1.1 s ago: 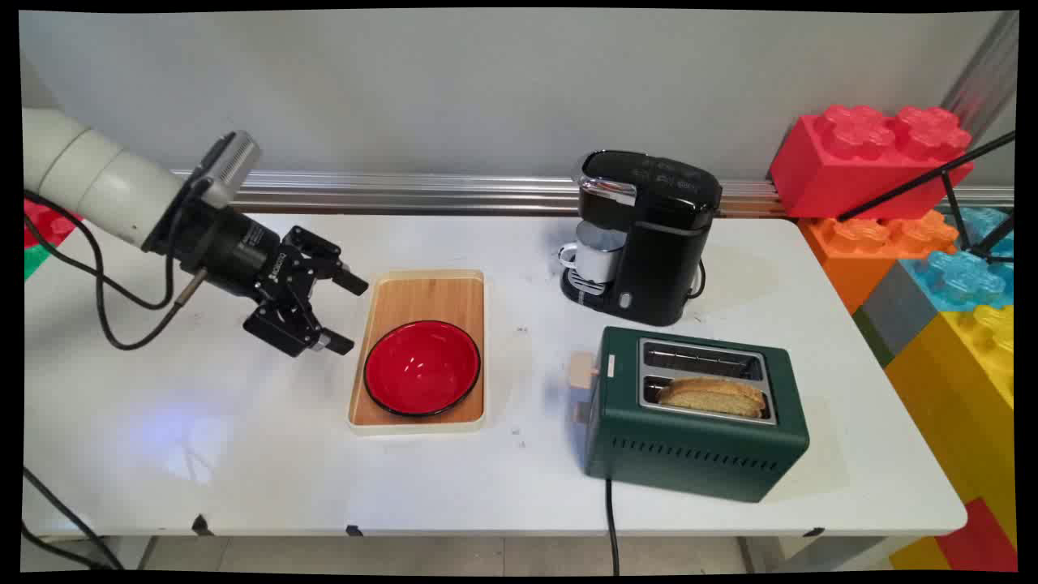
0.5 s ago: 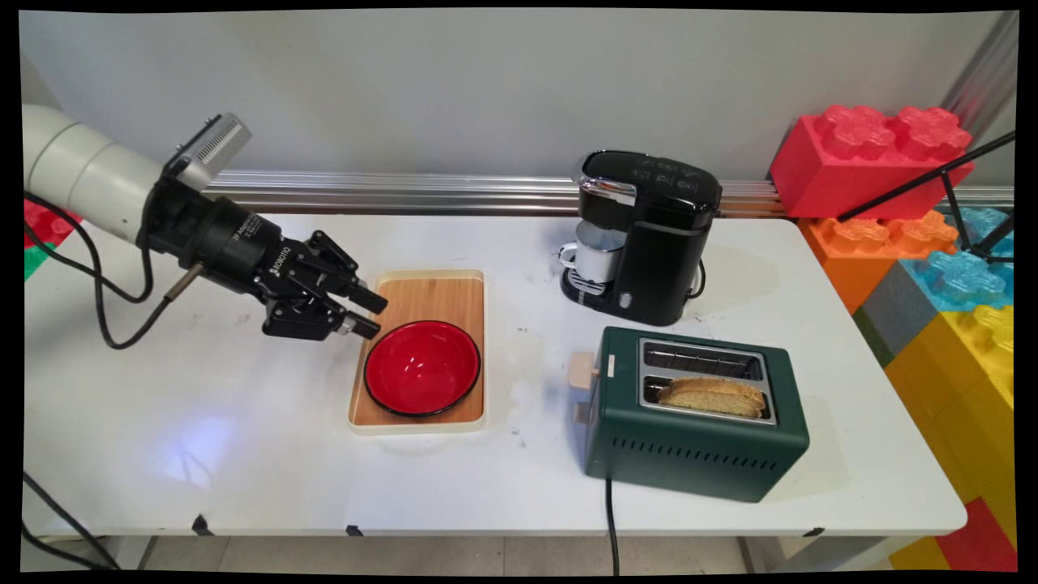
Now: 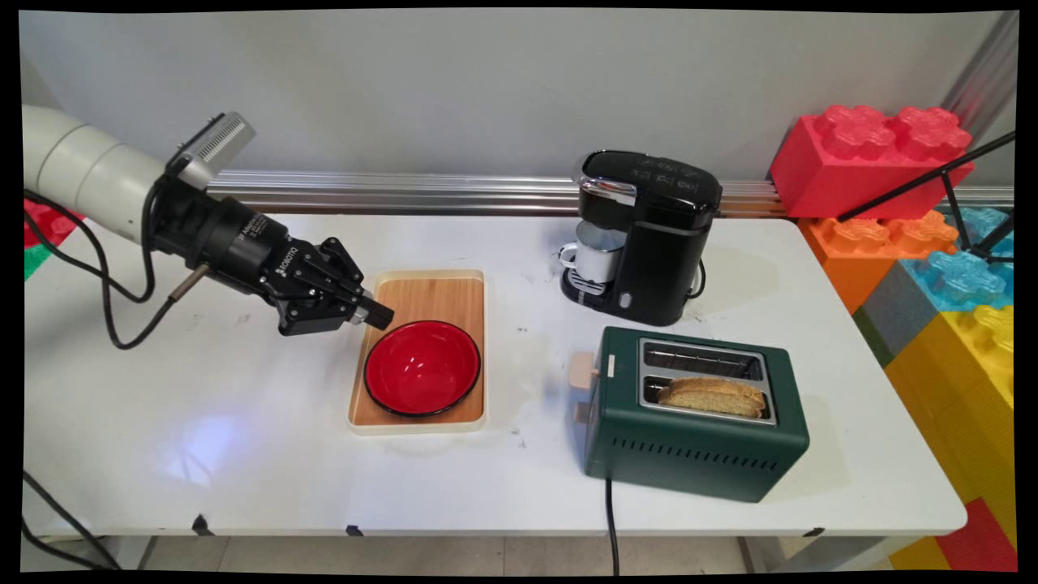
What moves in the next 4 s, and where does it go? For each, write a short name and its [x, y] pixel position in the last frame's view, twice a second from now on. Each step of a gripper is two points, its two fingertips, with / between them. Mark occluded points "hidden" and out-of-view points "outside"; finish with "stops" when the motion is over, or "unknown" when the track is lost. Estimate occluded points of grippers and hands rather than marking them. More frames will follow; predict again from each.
beige toaster lever: [581, 370] [581, 370] [581, 370] [581, 370] [581, 370] [580, 372] [578, 378] [577, 386] [576, 394]
black robot gripper: [391, 316]/[386, 324] [441, 306]/[436, 315] [497, 315]/[492, 325] [554, 330]/[549, 339] [589, 347]/[584, 355] [592, 358]/[587, 366] [592, 366]/[587, 374] [589, 374]/[584, 382] [586, 381]/[581, 389]

